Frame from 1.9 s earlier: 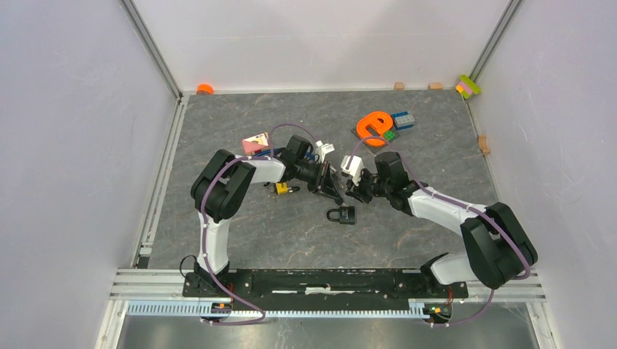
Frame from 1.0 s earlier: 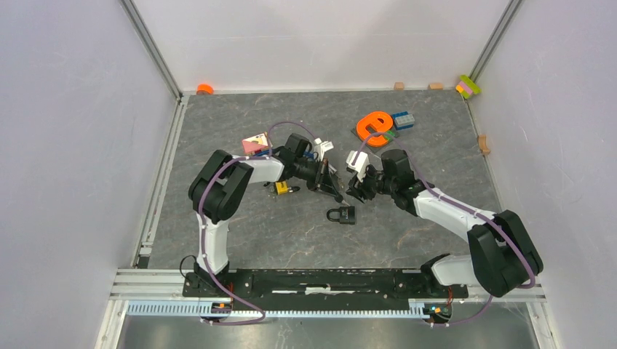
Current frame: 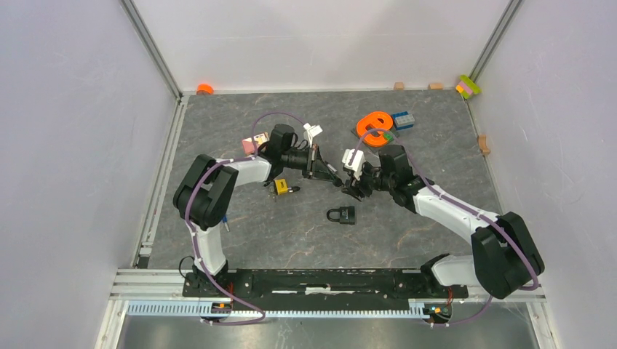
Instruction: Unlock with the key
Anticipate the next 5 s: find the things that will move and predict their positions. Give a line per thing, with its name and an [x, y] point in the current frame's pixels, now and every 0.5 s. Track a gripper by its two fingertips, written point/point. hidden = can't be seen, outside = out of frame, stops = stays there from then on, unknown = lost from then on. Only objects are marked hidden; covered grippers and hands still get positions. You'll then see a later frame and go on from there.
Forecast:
black-headed key: [340, 184] [339, 182] [338, 193] [338, 194] [338, 194] [338, 194] [338, 196] [338, 196] [339, 195] [339, 196] [319, 187]
robot's left gripper: [337, 179]/[337, 179] [335, 177]/[335, 177] [335, 190]/[335, 190] [335, 190]/[335, 190] [335, 189]/[335, 190] [335, 189]/[336, 194] [337, 191]/[338, 195] [338, 191]/[338, 195] [340, 191]/[340, 192] [340, 192]/[340, 192] [323, 186]/[323, 187]
robot's right gripper: [343, 189]/[348, 174] [345, 194]/[347, 180] [343, 202]/[343, 195] [342, 203]/[342, 200] [340, 202]/[340, 202] [340, 199]/[340, 199] [340, 198]/[340, 198] [340, 199]/[340, 199] [340, 201]/[340, 201] [340, 202]/[340, 200] [345, 206]/[349, 184]

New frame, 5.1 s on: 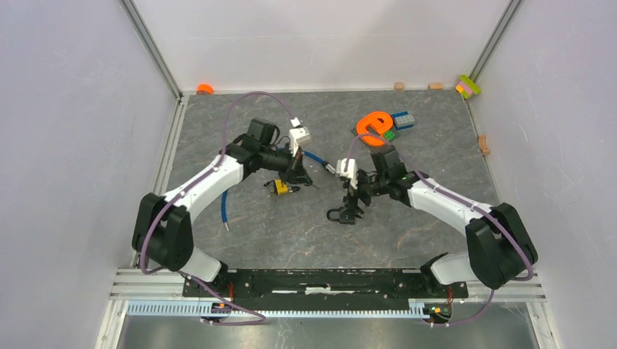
black padlock: [341, 215] [341, 215] [342, 213] [347, 207] [351, 201] [351, 201] [351, 202] [351, 203] [355, 195] [361, 172] [365, 165]
black-headed key: [311, 184] [280, 185] [280, 186] [281, 186] [284, 185] [287, 185] [287, 185] [287, 184] [293, 172] [313, 163] [334, 162]
robot's left gripper: [311, 181]/[311, 181] [279, 182]/[279, 182] [279, 183]/[279, 183] [280, 183]/[281, 183] [285, 182]/[285, 182] [287, 182]/[287, 182] [287, 182]/[287, 182] [287, 181]/[287, 181] [291, 172]/[291, 172] [316, 159]/[316, 159] [338, 160]/[338, 160]
robot's right gripper: [340, 212]/[343, 188] [333, 214]/[336, 190] [333, 211]/[335, 188] [357, 190]/[369, 170] [365, 206]/[373, 181] [358, 210]/[355, 185] [352, 213]/[343, 190] [349, 212]/[344, 200] [350, 209]/[347, 193] [348, 176]/[351, 158] [357, 176]/[361, 158]

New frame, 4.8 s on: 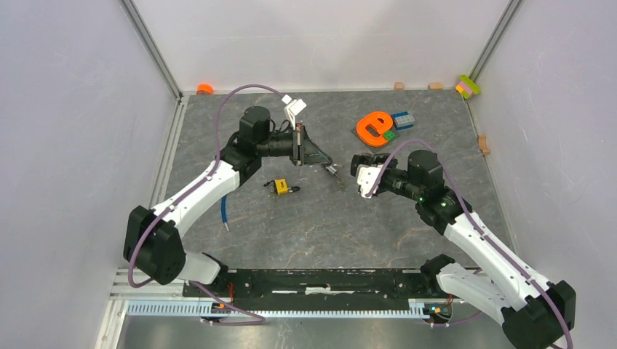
black-headed key: [333, 162] [338, 161] [341, 162] [342, 163] [342, 164] [342, 165] [342, 165] [343, 166] [344, 167] [346, 169] [348, 170]
robot's left gripper: [331, 159]/[332, 159] [340, 158]/[340, 158] [341, 159]/[341, 159] [340, 160]/[340, 160] [342, 161]/[342, 161] [342, 162]/[342, 162] [342, 162]/[342, 162] [342, 162]/[342, 162] [343, 164]/[343, 164] [347, 166]/[347, 166] [349, 168]/[349, 168]

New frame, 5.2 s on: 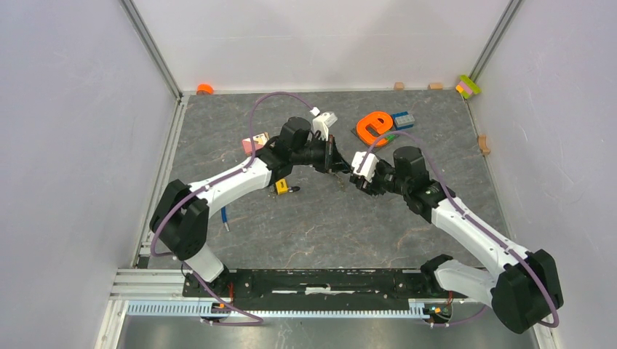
robot's left gripper: [350, 168]/[350, 168] [350, 167]/[350, 167] [352, 170]/[352, 170] [353, 175]/[353, 175] [355, 177]/[355, 177] [356, 179]/[356, 179] [354, 179]/[354, 179] [358, 182]/[358, 182] [356, 182]/[356, 182] [355, 180]/[355, 180] [351, 179]/[351, 179]
robot's right gripper: [356, 183]/[362, 167] [356, 182]/[363, 166] [357, 184]/[363, 169] [359, 188]/[365, 173] [360, 190]/[367, 176] [361, 193]/[367, 178] [359, 193]/[364, 178] [361, 194]/[366, 179] [357, 195]/[362, 180] [356, 193]/[361, 178] [352, 192]/[357, 177]

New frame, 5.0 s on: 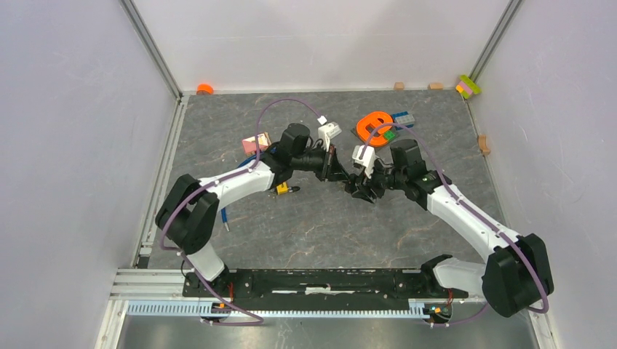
black padlock: [360, 187] [348, 197] [335, 223] [335, 241] [335, 241] [335, 241] [335, 241] [335, 241] [335, 241] [333, 239] [327, 227]
black-headed key: [347, 179] [338, 188] [330, 208] [339, 223] [339, 224] hidden hidden hidden hidden hidden hidden
robot's left gripper: [351, 179]/[351, 179] [345, 184]/[345, 184] [340, 203]/[340, 204] [338, 197]/[338, 201] [298, 183]/[306, 202] [275, 179]/[288, 198] [274, 179]/[288, 198] [271, 177]/[286, 195] stops
robot's right gripper: [352, 192]/[357, 178] [345, 196]/[347, 182] [340, 173]/[340, 173] [345, 169]/[347, 163] [342, 226]/[339, 200] [336, 240]/[331, 216] [343, 240]/[332, 215] [346, 242]/[332, 218] [344, 240]/[325, 222] [342, 238]/[329, 227] [335, 229]/[331, 213]

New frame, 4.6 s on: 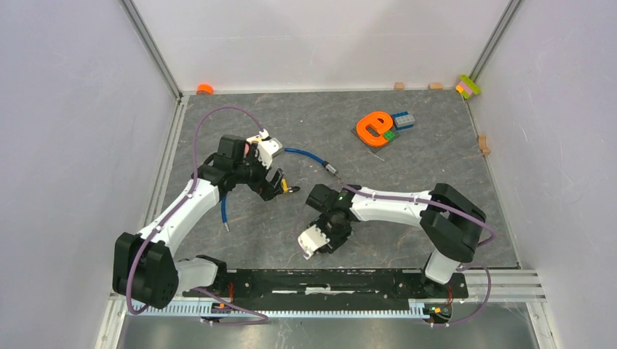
black padlock: [330, 235] [326, 224] [330, 217] [334, 214] [334, 213] [334, 212] [334, 208] [332, 199] [325, 193] [323, 193] [315, 205]
robot's left gripper: [266, 173]/[282, 190] [272, 177]/[287, 193] [291, 187]/[300, 197] [298, 187]/[299, 206] [318, 197]/[313, 219] [324, 205]/[320, 221] [325, 208]/[325, 214] [327, 201]/[327, 204] [327, 197]/[329, 198] [320, 195]/[326, 195] [294, 175]/[305, 179]
robot's right gripper: [341, 237]/[329, 225] [335, 228]/[332, 212] [336, 221]/[336, 205] [339, 222]/[338, 205] [336, 219]/[335, 202] [337, 219]/[336, 203] [338, 216]/[338, 200] [339, 203]/[342, 186] [341, 194]/[346, 178] [344, 190]/[349, 174] [333, 204]/[335, 188]

